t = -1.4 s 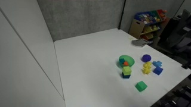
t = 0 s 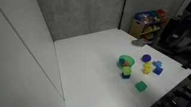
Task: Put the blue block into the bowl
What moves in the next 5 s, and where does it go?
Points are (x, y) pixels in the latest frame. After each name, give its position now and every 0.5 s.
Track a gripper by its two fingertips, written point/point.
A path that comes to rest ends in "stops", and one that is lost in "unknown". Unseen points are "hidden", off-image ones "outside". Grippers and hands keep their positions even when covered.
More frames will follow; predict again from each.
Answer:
blue block: (158, 71) (158, 71) (158, 71) (158, 71) (158, 71) (158, 71) (158, 71) (158, 71) (158, 71) (156, 68) (151, 61)
gripper: (177, 35)/(171, 41) (172, 40)/(170, 44) (169, 45)/(165, 49) (165, 53)/(160, 56) (164, 54)/(159, 57) (165, 56)/(159, 59) (165, 61)/(159, 64) (163, 65)/(158, 69) (162, 69)/(157, 72) (158, 68)/(156, 70) (153, 61)/(151, 62)

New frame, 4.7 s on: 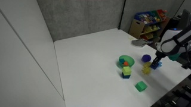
blue block: (154, 65) (149, 58) (143, 56) (143, 55) (138, 52) (132, 54) (129, 58) (128, 60) stops
gripper: (156, 65)/(154, 67) (151, 58)/(148, 59) (145, 55)/(141, 56) (146, 55)/(141, 56) (142, 53)/(137, 53) (134, 53)/(130, 54) (134, 53)/(126, 54) (135, 48)/(126, 48) (141, 44)/(133, 45) (152, 45)/(143, 47) (165, 41)/(155, 43)

